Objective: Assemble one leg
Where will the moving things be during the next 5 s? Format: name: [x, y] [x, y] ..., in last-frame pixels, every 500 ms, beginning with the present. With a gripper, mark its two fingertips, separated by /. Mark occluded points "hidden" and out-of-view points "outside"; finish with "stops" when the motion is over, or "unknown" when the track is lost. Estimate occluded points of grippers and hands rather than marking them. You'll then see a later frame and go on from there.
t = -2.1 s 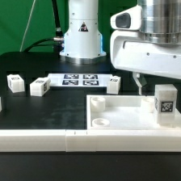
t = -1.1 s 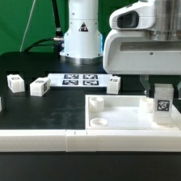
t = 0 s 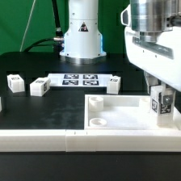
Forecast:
white table leg with tags: [162, 106] [163, 106] [164, 106] [164, 106] [164, 106] [165, 106] stops
gripper: [156, 95]/[164, 100] [159, 94]/[162, 101] [152, 94]/[174, 105] [149, 95]/outside [150, 99]/outside [154, 99]/outside [158, 100]/[175, 101] [157, 100]/[172, 105] [163, 98]/[170, 105] [162, 96]/[171, 108] [154, 97]/outside

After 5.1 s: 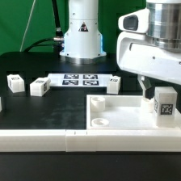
gripper: [153, 97]/outside [151, 101]/outside [151, 103]/outside [157, 103]/[174, 103] [152, 102]/[168, 106] [152, 99]/[161, 105] [155, 98]/[157, 105] [155, 95]/[162, 110] [152, 97]/outside [147, 100]/outside [151, 101]/outside

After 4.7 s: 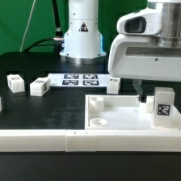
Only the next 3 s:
gripper: [147, 100]/outside [155, 101]/[177, 102] [156, 101]/[173, 103] [157, 100]/[170, 105] [163, 99]/[166, 105] [164, 97]/[167, 108] [159, 97]/outside

